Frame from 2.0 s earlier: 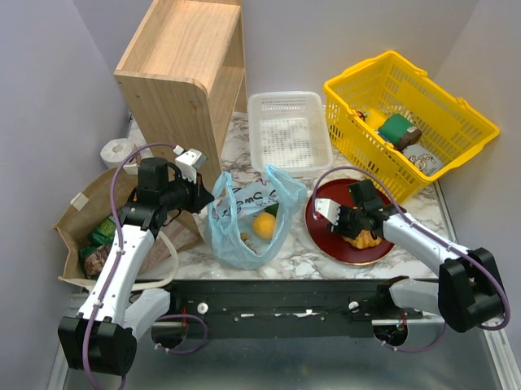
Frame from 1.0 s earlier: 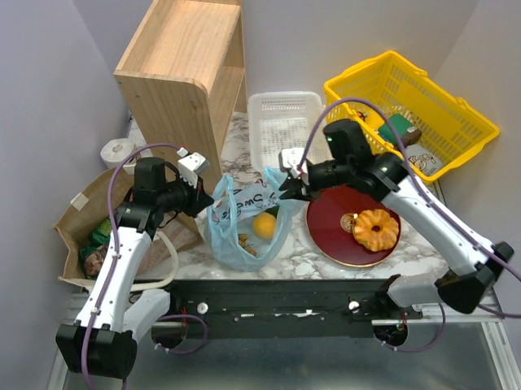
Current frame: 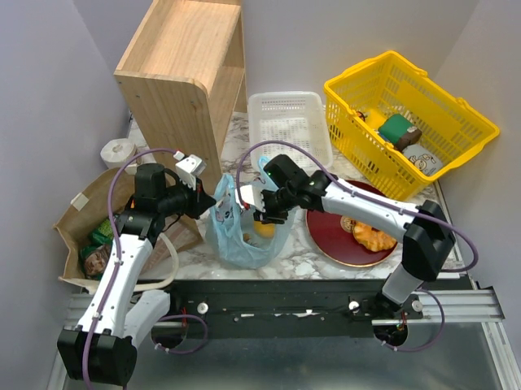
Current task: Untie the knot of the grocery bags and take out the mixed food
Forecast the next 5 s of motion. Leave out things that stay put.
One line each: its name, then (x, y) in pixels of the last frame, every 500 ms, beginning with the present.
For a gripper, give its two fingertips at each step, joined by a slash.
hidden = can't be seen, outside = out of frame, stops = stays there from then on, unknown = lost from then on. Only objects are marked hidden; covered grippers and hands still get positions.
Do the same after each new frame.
orange: (265, 225) hidden (269, 210) (265, 158) (278, 115) hidden (302, 119) hidden (302, 119) stops
robot's left gripper: (216, 200)/(216, 200) (216, 202)/(216, 202) (216, 203)/(216, 203) (215, 205)/(215, 205) (212, 205)/(212, 205) (210, 206)/(210, 206) (210, 206)/(210, 206) (212, 204)/(212, 204) (212, 194)/(212, 194) (204, 223)/(204, 223) (207, 223)/(207, 223)
robot's right gripper: (262, 225)/(260, 214) (263, 231)/(261, 211) (264, 213)/(262, 200) (264, 149)/(267, 135) (280, 116)/(289, 107) (293, 122)/(299, 111) (291, 129)/(303, 109) (248, 147)/(249, 134) (262, 232)/(262, 232) (266, 212)/(268, 198) (257, 209)/(259, 189)

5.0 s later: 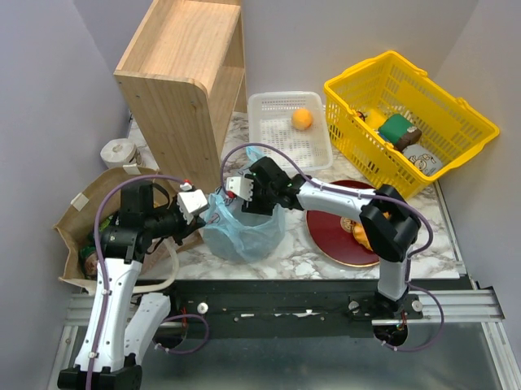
light blue plastic bag: (245, 215) (245, 211) (246, 214) (243, 214) (242, 214) (240, 209) (243, 204) (244, 205) (251, 211) (249, 213) (247, 214)
robot's left gripper: (207, 223)/(207, 223) (206, 221)/(206, 221) (196, 223)/(196, 223) (195, 219)/(195, 219) (198, 217)/(198, 217) (198, 217)/(198, 217) (198, 217)/(198, 217) (200, 218)/(200, 218) (193, 213)/(201, 234) (190, 197)/(201, 223) (198, 191)/(214, 210)
robot's right gripper: (257, 209)/(259, 189) (250, 189)/(250, 186) (268, 215)/(269, 197) (255, 211)/(254, 194) (253, 216)/(247, 197) (252, 202)/(243, 186) (253, 193)/(253, 192) (241, 196)/(241, 196) (273, 244)/(271, 239) (270, 212)/(269, 206) (256, 228)/(252, 217)

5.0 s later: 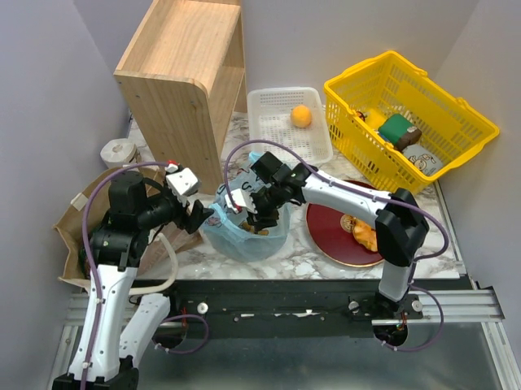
light blue plastic bag: (247, 214) (247, 215) (247, 217) (250, 214) (254, 216) (258, 220) (259, 223) (255, 225) stops
bunch of brown longans: (253, 228) hidden (256, 230) (256, 218) (257, 201) (259, 184) (266, 160) (282, 127) (292, 124) (300, 137) (304, 140)
robot's left gripper: (200, 191)/(215, 210) (202, 197)/(217, 214) (203, 202)/(218, 219) (205, 205)/(219, 221) (213, 213)/(213, 213) (206, 213)/(206, 213) (209, 215)/(209, 215) (200, 222)/(200, 222) (196, 223)/(196, 223) (195, 221)/(195, 221) (197, 216)/(197, 216)
robot's right gripper: (256, 230)/(251, 218) (255, 250)/(249, 233) (253, 236)/(252, 233) (267, 220)/(266, 217) (275, 207)/(275, 204) (295, 190)/(295, 186) (260, 136)/(261, 132) (291, 93)/(294, 92) (299, 120)/(302, 119) (301, 138)/(315, 132) (282, 130)/(300, 113)

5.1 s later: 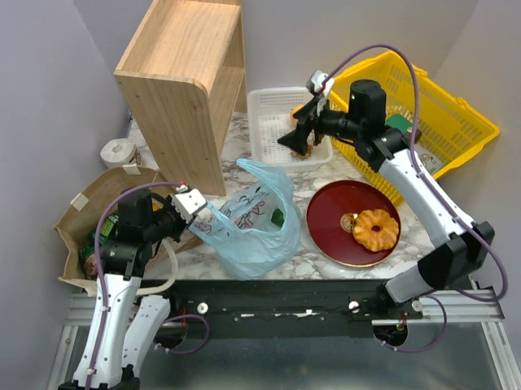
light blue plastic bag: (252, 224) (247, 215) (245, 214) (251, 228) (253, 229) (252, 230) (252, 228) (253, 226) (254, 219) (258, 217) (268, 211)
green avocado: (278, 217) (274, 214) (264, 212) (260, 214) (260, 214) (260, 215) hidden hidden hidden hidden (259, 202)
robot's left gripper: (198, 215)/(198, 215) (199, 199)/(199, 199) (204, 182)/(204, 182) (214, 229)/(214, 229) (215, 232)/(215, 232) (214, 230)/(214, 230) (211, 239)/(211, 239) (211, 241)/(211, 241) (211, 239)/(211, 239) (211, 234)/(211, 234) (217, 208)/(217, 208)
robot's right gripper: (278, 141)/(291, 118) (267, 177)/(268, 174) (292, 176)/(292, 175) (283, 174)/(296, 147) (255, 218)/(255, 218) (262, 238)/(262, 238) (259, 228)/(252, 218) (259, 219)/(248, 204) (267, 209)/(257, 198) (258, 203)/(253, 192) (250, 207)/(247, 193)

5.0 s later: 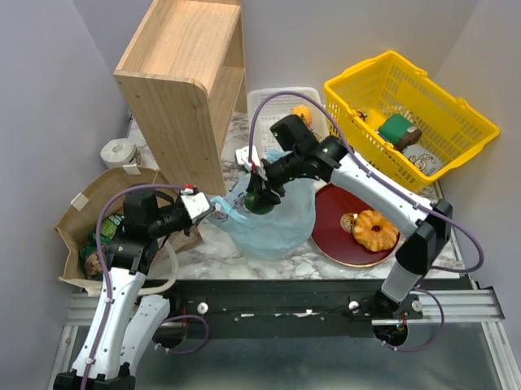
light blue plastic bag: (268, 211) (258, 219) (251, 224) (248, 226) (246, 227) (246, 227) (246, 227) (246, 227) (246, 227) (247, 225) (263, 214)
green avocado: (259, 202) (266, 153) (270, 129) (270, 143) (269, 153) stops
wooden shelf: (184, 88) (184, 88) (184, 88) (184, 88) (184, 88) (184, 88) (179, 86) (158, 78) stops
robot's left gripper: (217, 208)/(217, 208) (211, 213)/(211, 213) (204, 225)/(204, 225) (196, 215)/(204, 231) (209, 182)/(210, 184) (245, 170)/(245, 170) (227, 145)/(227, 145) (172, 135)/(172, 135) (196, 121)/(213, 138) (202, 177)/(217, 196) (201, 179)/(217, 196)
robot's right gripper: (250, 206)/(247, 193) (246, 128)/(250, 113) (276, 133)/(285, 126) (281, 147)/(299, 134) (288, 128)/(310, 114) (296, 146)/(319, 132) (306, 153)/(329, 137) (307, 156)/(329, 140) (296, 169)/(310, 149) (275, 198)/(283, 177) (292, 172)/(292, 172)

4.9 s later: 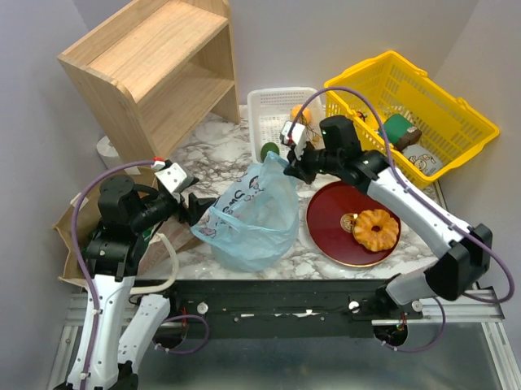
light blue plastic bag: (253, 217) (306, 204) (383, 206) (464, 230) (448, 219) (449, 219) (453, 221) (449, 223) stops
brown tote bag with groceries: (126, 230) (126, 230) (126, 230) (126, 230) (126, 230) (126, 230) (126, 230) (126, 230) (158, 230) (191, 231) (229, 230)
robot's left gripper: (200, 179)/(217, 197) (199, 168)/(216, 186) (209, 152)/(224, 168) (216, 148)/(230, 163) (212, 140)/(231, 163) (204, 150)/(225, 174) (186, 136)/(211, 159) (154, 183)/(182, 203) (164, 215)/(175, 222) (224, 229)/(224, 229) (287, 215)/(287, 215)
robot's right gripper: (284, 172)/(284, 172) (339, 159)/(339, 159) (450, 181)/(450, 181) outside (467, 156)/(508, 148) (378, 216)/(379, 213) (417, 229)/(417, 229) (371, 205)/(384, 191) (352, 197)/(362, 184) (349, 181)/(360, 167) (350, 171)/(361, 158)

